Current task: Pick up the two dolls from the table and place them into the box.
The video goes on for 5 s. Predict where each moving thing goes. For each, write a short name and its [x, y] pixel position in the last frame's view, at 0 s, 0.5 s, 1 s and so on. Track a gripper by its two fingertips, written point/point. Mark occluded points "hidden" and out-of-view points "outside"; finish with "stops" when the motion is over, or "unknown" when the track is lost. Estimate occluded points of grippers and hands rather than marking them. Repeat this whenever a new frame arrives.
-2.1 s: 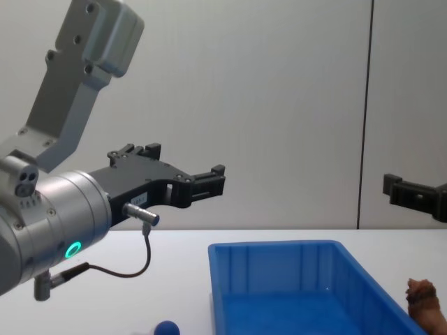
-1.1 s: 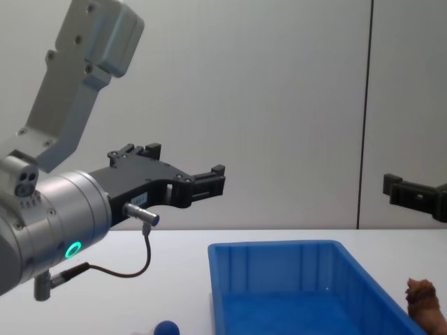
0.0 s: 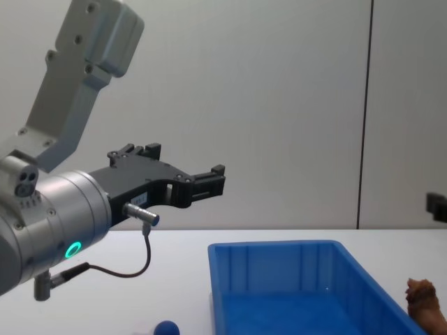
pink toy pig: hidden hidden hidden hidden hidden hidden [432, 211] [381, 253] [313, 309] hidden hidden
right gripper: [431, 201]/[446, 192] outside outside outside outside outside [423, 225]/[443, 218] [377, 231]/[405, 223] [312, 240]/[355, 230] [323, 242]/[380, 230] [380, 240]/[435, 228]

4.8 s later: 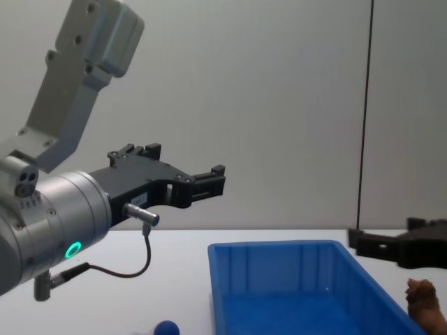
brown toy lion: [431, 318] [431, 318] [431, 318] [431, 318] [431, 318] [424, 303] [388, 257] [345, 204] [282, 295] [284, 304] [284, 304]
right gripper: [353, 237]/[412, 225] [398, 256]/[446, 244] [410, 292]/[446, 279] [421, 327]/[446, 314] outside [418, 316]/[440, 307] [384, 273]/[406, 265] [341, 220]/[362, 212] [307, 221]/[352, 209] [330, 221]/[391, 207] [382, 223]/[443, 210]

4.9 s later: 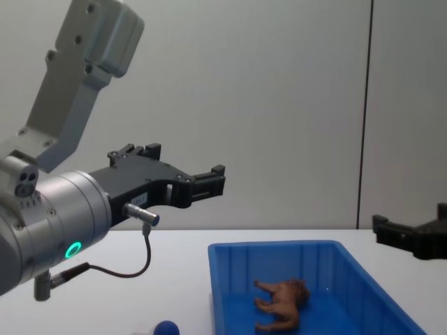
rounded blue toy: [167, 333] [167, 333] [167, 333] [167, 333] [167, 333] [167, 333] [166, 333] [167, 330] [174, 299] [200, 271] [253, 300]
left gripper: [154, 148]/[219, 170] [151, 154]/[216, 176] [133, 203]/[198, 222] [119, 248]/[183, 264] [123, 274]/[185, 290] [127, 301]/[187, 317] [138, 321]/[187, 333] [152, 320]/[183, 328] [161, 284]/[186, 291] [187, 224]/[214, 231] [236, 177]/[272, 186]
right gripper: [377, 223]/[442, 210] [399, 224]/[446, 212] [404, 224]/[446, 213] [408, 225]/[446, 213] stops

